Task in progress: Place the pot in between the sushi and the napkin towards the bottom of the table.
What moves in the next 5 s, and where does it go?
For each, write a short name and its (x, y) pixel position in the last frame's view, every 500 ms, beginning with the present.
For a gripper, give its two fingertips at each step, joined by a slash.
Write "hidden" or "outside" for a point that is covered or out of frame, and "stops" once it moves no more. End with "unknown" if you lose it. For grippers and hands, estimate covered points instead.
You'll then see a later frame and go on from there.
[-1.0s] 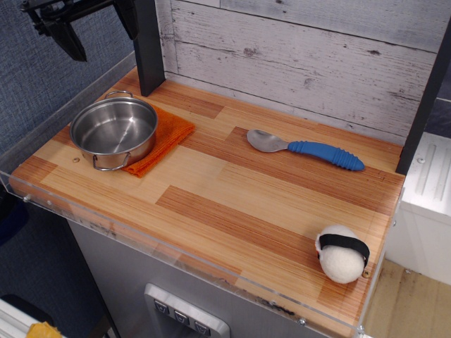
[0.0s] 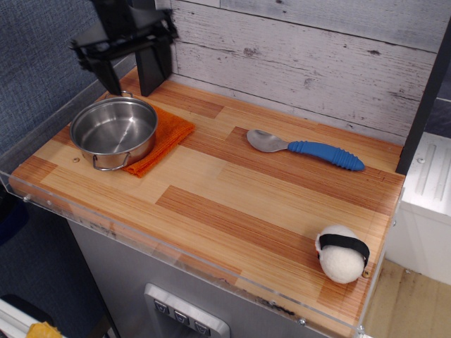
steel pot: (114, 132) (114, 132) (114, 132) (105, 137) (107, 126) (121, 86) (148, 106) (176, 151) (209, 196) (217, 206) (216, 206)
black robot gripper: (117, 94)/(166, 77) (125, 117)/(168, 106) (133, 140)/(171, 134) (137, 133)/(153, 132) (139, 117)/(151, 117) (153, 73)/(167, 75) (184, 98)/(199, 99) (213, 152)/(229, 154) (246, 205)/(261, 208) (252, 221)/(269, 226) (244, 223)/(272, 228)

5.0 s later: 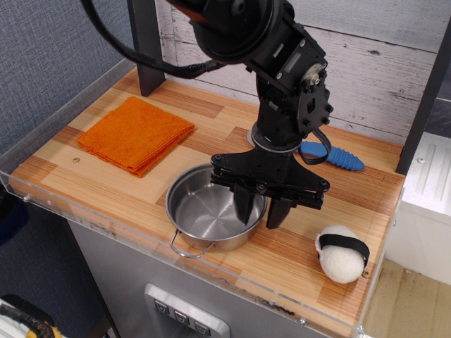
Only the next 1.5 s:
black robot gripper: (244, 223)/(272, 228) (224, 204)/(282, 214) (222, 154)/(288, 162) (195, 101)/(266, 102)

